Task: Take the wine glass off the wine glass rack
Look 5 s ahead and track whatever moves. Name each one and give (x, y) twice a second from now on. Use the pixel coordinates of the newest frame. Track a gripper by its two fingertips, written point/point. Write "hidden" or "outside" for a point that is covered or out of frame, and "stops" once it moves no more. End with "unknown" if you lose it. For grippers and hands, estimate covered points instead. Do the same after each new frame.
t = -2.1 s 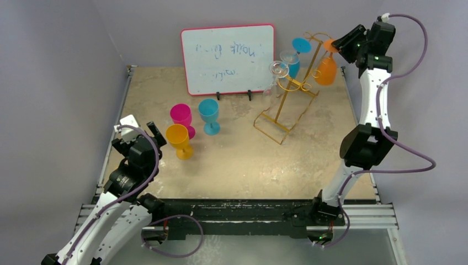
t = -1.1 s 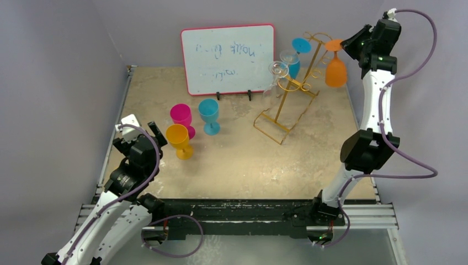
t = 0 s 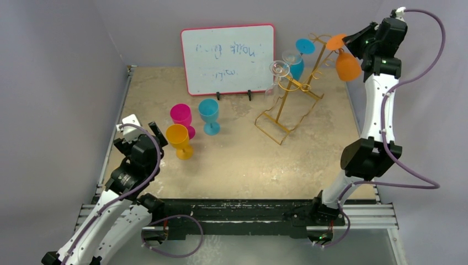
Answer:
orange wine glass: (346, 61) (350, 64) (347, 72) (343, 88) (318, 124) (287, 139) (264, 143) (241, 148) (230, 151) (226, 149) (222, 145)
robot's left gripper: (133, 141)/(155, 131) (133, 141)/(155, 131) (134, 141)/(155, 131) (137, 141)/(159, 132) (139, 140)/(161, 132) (153, 137)/(174, 131) (201, 133)/(215, 130) (224, 146)/(233, 147) (227, 147)/(228, 147) (226, 145)/(226, 146) (223, 144)/(224, 144)
robot's right gripper: (346, 39)/(346, 39) (351, 43)/(351, 43) (351, 50)/(351, 50) (345, 68)/(345, 68) (322, 112)/(322, 112) (279, 133)/(279, 133) (260, 136)/(260, 136) (241, 143)/(241, 143) (231, 145)/(232, 145) (229, 150)/(231, 145) (228, 157)/(229, 153)

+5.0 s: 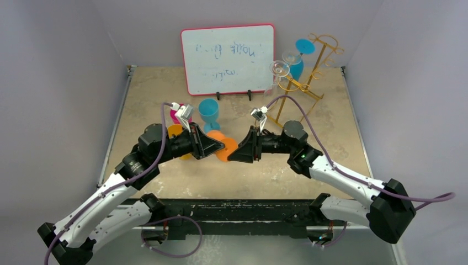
orange wine glass: (222, 145) (223, 142) (227, 135) (224, 138) (216, 147) (214, 149) (217, 146) (217, 150) (215, 151) (212, 148) (209, 146)
robot's left gripper: (223, 144)/(224, 144) (224, 143)/(224, 143) (213, 135)/(220, 137) (177, 127)/(190, 124) (174, 121)/(196, 115) (190, 121)/(205, 116) (202, 127)/(211, 124) (207, 134)/(208, 134) (206, 136)/(206, 136) (200, 135)/(200, 135) (194, 132)/(195, 132)
robot's right gripper: (228, 157)/(228, 154) (227, 155)/(227, 155) (228, 151)/(228, 151) (222, 163)/(222, 163) (220, 178)/(220, 178) (225, 177)/(225, 177) (229, 172)/(229, 172) (234, 171)/(234, 170) (234, 174)/(233, 164) (232, 174)/(231, 160) (233, 175)/(233, 155)

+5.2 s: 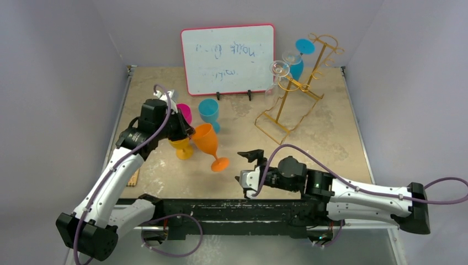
orange wine glass: (208, 144) (208, 141) (208, 137) (208, 135) (208, 133) (207, 133) (206, 135) stops
robot's left gripper: (194, 131)/(195, 131) (196, 130)/(196, 130) (196, 123)/(197, 123) (195, 120)/(195, 120) (193, 120)/(194, 120) (193, 122)/(194, 122) (192, 125)/(193, 125) (188, 125)/(201, 126) (158, 115)/(180, 113) (138, 127)/(160, 119) (130, 126)/(151, 115)
robot's right gripper: (235, 176)/(237, 153) (239, 163)/(255, 144) (258, 159)/(276, 162) (262, 163)/(278, 171) (262, 165)/(277, 173) (261, 165)/(277, 173) (256, 163)/(272, 171) (260, 148)/(276, 156) (280, 135)/(296, 146) stops

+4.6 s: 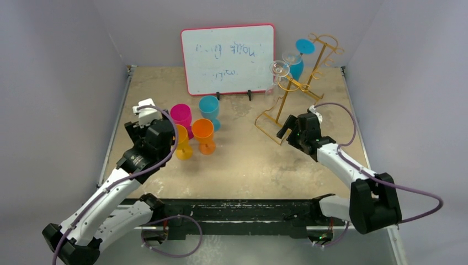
gold wire glass rack: (297, 92) (299, 92) (301, 92) (303, 92) (303, 92) (303, 92) (303, 92) (305, 92) (306, 92) stops
clear wine glass: (275, 82) (277, 83) (279, 85) (281, 86) (281, 86) (281, 86) (281, 86) (283, 88) (284, 89) (284, 89) (288, 91)
clear wine glass: (287, 70) (288, 71) (290, 72) (291, 73) (291, 73) (291, 73) (291, 73) (292, 74) (294, 75) stops
robot's left gripper: (137, 128)/(160, 120) (132, 124)/(153, 113) (131, 127)/(153, 115) (132, 133)/(153, 120) (131, 133)/(152, 120) (132, 131)/(153, 117) (136, 130)/(157, 117) stops
robot's right gripper: (279, 134)/(295, 143) (280, 136)/(297, 146) (290, 138)/(307, 150) (301, 140)/(316, 155) (283, 133)/(297, 142) (266, 133)/(280, 140) (270, 128)/(284, 137) (277, 129)/(292, 140) (289, 129)/(304, 140) (273, 131)/(286, 139) (284, 131)/(298, 140)

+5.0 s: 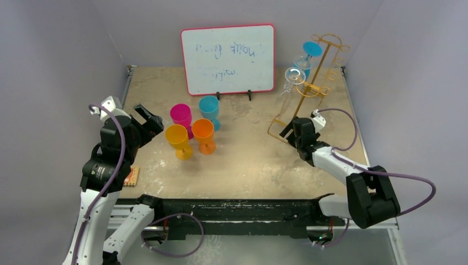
gold wire glass rack: (309, 92) (316, 92) (320, 92) stops
clear wine glass: (288, 91) (301, 96) (306, 98) stops
clear wine glass: (296, 76) (304, 79) (309, 81) stops
robot's left gripper: (140, 131)/(160, 118) (141, 132)/(160, 119) (144, 132)/(164, 119) (162, 127)/(180, 117) (161, 127)/(180, 117) (159, 127)/(178, 117) (157, 127)/(177, 117) stops
robot's right gripper: (285, 131)/(298, 141) (301, 130)/(312, 143) (305, 131)/(317, 143) (297, 131)/(309, 142) (306, 123)/(318, 131) (325, 81)/(342, 89) (323, 81)/(338, 89) (320, 80)/(332, 87) (317, 82)/(325, 87) stops

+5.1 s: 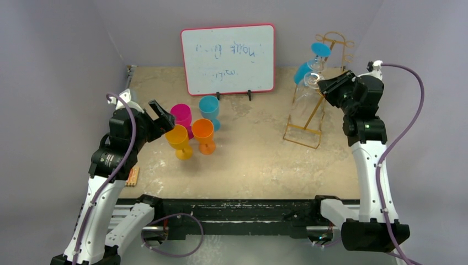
robot's right gripper: (321, 82)/(324, 85) (320, 80)/(323, 84) (321, 80)/(324, 84) (319, 79)/(322, 83) (319, 79)/(321, 82) (318, 80)/(321, 82) (317, 82)/(318, 83) (317, 81)/(318, 82) (314, 80)/(314, 81) (312, 80)/(312, 80) (316, 78)/(316, 78)

